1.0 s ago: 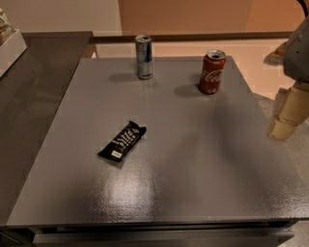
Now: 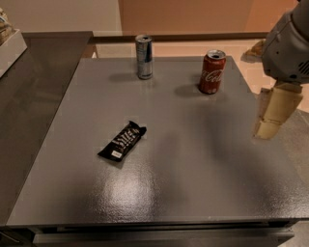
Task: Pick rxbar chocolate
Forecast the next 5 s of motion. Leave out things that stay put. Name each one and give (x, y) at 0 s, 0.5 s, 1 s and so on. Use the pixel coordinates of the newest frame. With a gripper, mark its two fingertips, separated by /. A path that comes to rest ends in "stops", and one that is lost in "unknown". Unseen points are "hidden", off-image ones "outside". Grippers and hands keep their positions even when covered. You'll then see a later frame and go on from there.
black chocolate RXBAR: (123, 141) (123, 141) (123, 141) (123, 141) (123, 141) (123, 141) (123, 141) (123, 142) (125, 145) (122, 137) (122, 120)
robot gripper: (260, 139)/(242, 57) (244, 139)/(222, 59) (197, 141)/(162, 64) (183, 141)/(141, 79) (169, 141)/(121, 95) (161, 142)/(111, 109) (164, 145)/(123, 119) (153, 142)/(128, 123) (144, 137)/(135, 128) (142, 127)/(135, 120) (143, 111)/(136, 105)

